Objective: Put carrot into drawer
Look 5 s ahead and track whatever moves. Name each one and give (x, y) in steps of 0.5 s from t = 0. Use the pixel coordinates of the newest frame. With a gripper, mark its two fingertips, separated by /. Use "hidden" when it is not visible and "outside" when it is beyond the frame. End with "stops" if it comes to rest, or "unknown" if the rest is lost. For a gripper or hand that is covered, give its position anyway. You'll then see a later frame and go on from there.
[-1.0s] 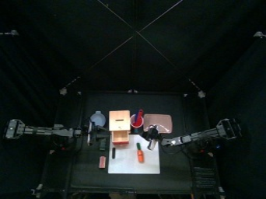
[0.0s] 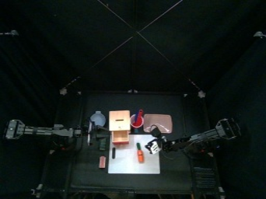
orange toy carrot: (140, 153) (140, 153) (140, 153) (135, 147) (129, 139) (122, 132) (120, 133) stops
robot's right gripper: (145, 148)/(148, 144) (142, 152)/(149, 149) (136, 156)/(144, 154) (136, 156)/(142, 155) (130, 146)/(136, 143) (120, 137)/(125, 133) (119, 138)/(124, 133) (120, 139)/(124, 133) (121, 141)/(125, 135) (120, 140)/(124, 133) (119, 139)/(123, 133)

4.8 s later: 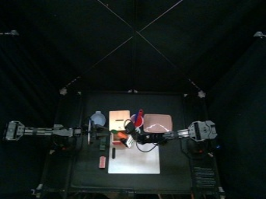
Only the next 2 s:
robot's right gripper: (120, 140)/(124, 133) (120, 138)/(121, 136) (122, 138)/(123, 136) (122, 137)/(123, 136) (128, 140)/(129, 138)

